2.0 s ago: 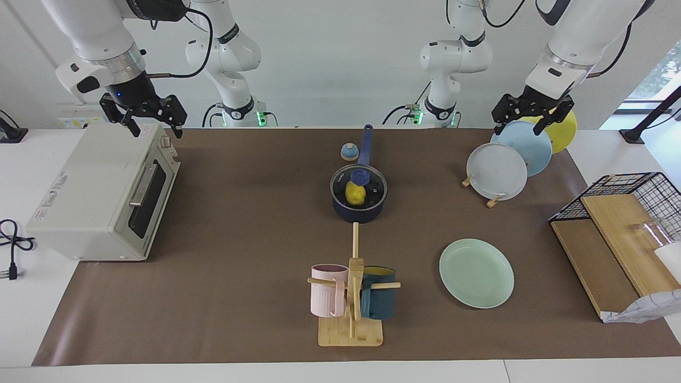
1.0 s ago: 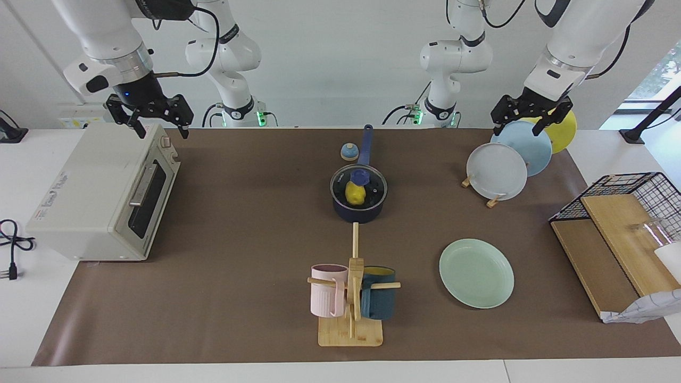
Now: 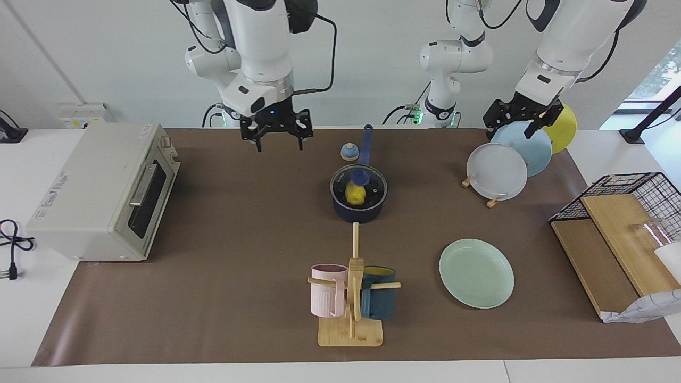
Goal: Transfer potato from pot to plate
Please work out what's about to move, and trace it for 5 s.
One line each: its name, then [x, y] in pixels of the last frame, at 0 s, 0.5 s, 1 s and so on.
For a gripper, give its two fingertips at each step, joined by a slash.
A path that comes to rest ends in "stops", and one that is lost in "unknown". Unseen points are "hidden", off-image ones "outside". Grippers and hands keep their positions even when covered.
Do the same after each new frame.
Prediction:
robot's right gripper: [263, 149]/[301, 148] [323, 154]/[357, 152] [339, 172]/[372, 169] [349, 186]/[379, 182] [347, 187]/[375, 181] [345, 186]/[373, 181] [347, 185]/[374, 180] [349, 185]/[371, 181] [351, 186]/[369, 182] [351, 184]/[370, 181] [330, 187]/[349, 182]

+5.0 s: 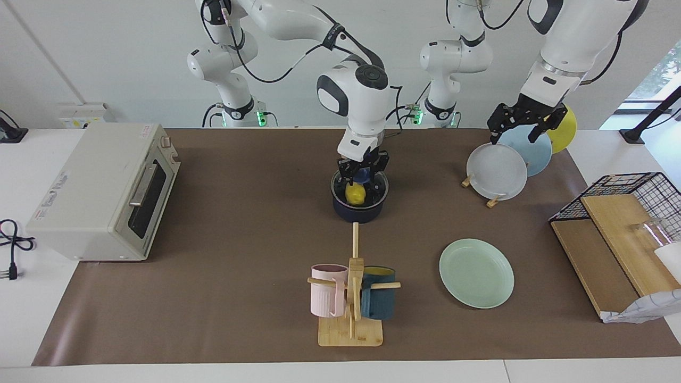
glass lid with blue knob: [361, 185] [313, 201] [237, 231] [225, 247] stops
yellow potato: [355, 191] [355, 191] [355, 191] [355, 191] [355, 191] [355, 191] [356, 192] [357, 193] [360, 193] [361, 190] [404, 184]
robot's left gripper: [494, 142]/[530, 140] [465, 142]/[500, 140] [397, 151]/[429, 148] [353, 178]/[381, 176] [347, 187]/[375, 185] [348, 192]/[375, 190] [348, 193]/[375, 191] [347, 194]/[374, 193] [351, 196]/[368, 195] [351, 191]/[369, 190] [394, 186]/[414, 182]
robot's right gripper: [334, 185]/[354, 180] [254, 217]/[276, 211] [211, 236]/[233, 231] [212, 251]/[233, 246] [204, 253]/[236, 246] [171, 206]/[208, 201] [157, 158]/[197, 156] [144, 144]/[183, 143] [137, 139]/[177, 140] [139, 144]/[177, 145] [140, 144]/[178, 145]

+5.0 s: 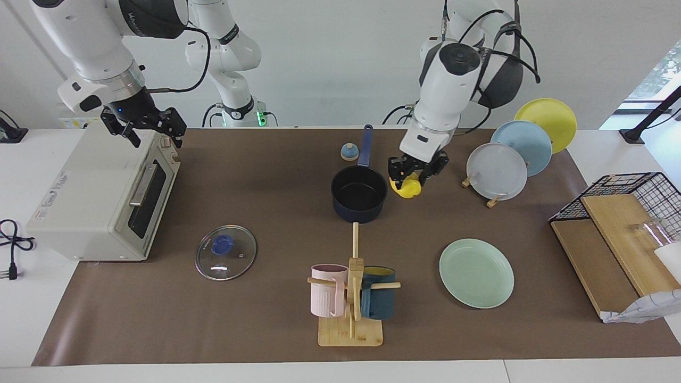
yellow potato: [406, 184] [483, 235] [490, 272] [485, 277] stops
robot's left gripper: [399, 188]/[419, 185] [488, 236]/[509, 234] [484, 278]/[504, 276] [480, 280]/[501, 279] [481, 277]/[513, 276] [517, 219]/[553, 215] [518, 156]/[554, 153] [503, 152]/[537, 149] [501, 145]/[535, 143] stops

